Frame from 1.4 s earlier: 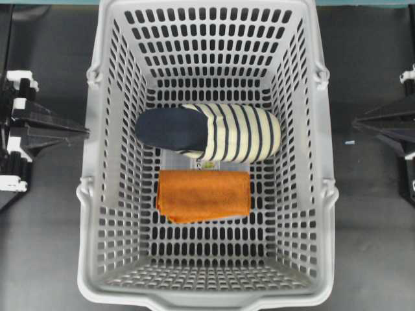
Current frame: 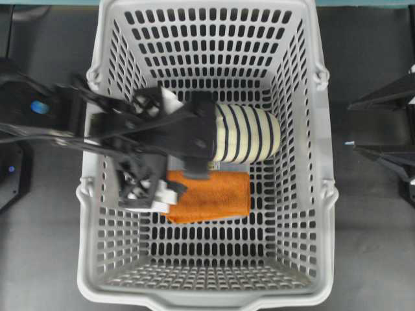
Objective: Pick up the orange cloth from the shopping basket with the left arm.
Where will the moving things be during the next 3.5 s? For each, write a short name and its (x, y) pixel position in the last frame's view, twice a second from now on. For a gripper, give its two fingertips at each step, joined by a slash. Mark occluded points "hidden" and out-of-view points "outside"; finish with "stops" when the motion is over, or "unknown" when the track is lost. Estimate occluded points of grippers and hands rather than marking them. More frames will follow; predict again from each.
orange cloth: (204, 196) (203, 196) (203, 192) (204, 181) (206, 170) (206, 163) stops
robot's left gripper: (198, 136)/(194, 188) (219, 162)/(215, 209) (214, 167)/(214, 212) (214, 185)/(213, 196) (223, 164)/(223, 177) (216, 149)/(216, 164) stops

